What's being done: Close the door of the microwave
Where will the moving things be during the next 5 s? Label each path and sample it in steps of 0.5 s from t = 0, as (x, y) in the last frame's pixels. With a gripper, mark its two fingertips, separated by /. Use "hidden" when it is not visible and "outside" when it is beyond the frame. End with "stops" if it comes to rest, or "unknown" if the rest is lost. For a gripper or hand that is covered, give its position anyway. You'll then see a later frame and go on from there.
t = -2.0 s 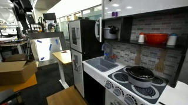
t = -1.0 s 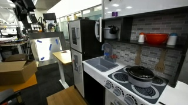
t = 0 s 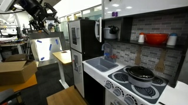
gripper: (59, 23)/(50, 34) (67, 23)/(58, 34) (71, 21)/(64, 33) (74, 21)/(67, 32) (74, 21)/(67, 32) (74, 21)/(67, 32) (74, 21)/(67, 32) (73, 19)/(67, 31) (76, 16)/(71, 28) (86, 19)/(81, 30) (91, 24)/(84, 34)

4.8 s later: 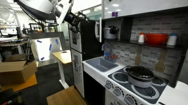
silver toy microwave door: (99, 29) (99, 29) (100, 29) (101, 29) (103, 29) (104, 29) (105, 29) (106, 29) stops
gripper: (90, 24)/(83, 34) (92, 24)/(86, 34) (97, 26)/(90, 36) (101, 26)/(94, 36) (104, 25)/(98, 36) (107, 24)/(101, 35) (109, 21)/(102, 33) (109, 22)/(103, 33) (110, 24)/(104, 34) (108, 26)/(101, 36) (93, 32)/(85, 40)

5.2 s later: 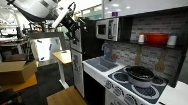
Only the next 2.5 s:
gripper: (88, 33)/(80, 41) (73, 44)/(64, 48) (62, 51)/(56, 49) (58, 50)/(54, 47) stops

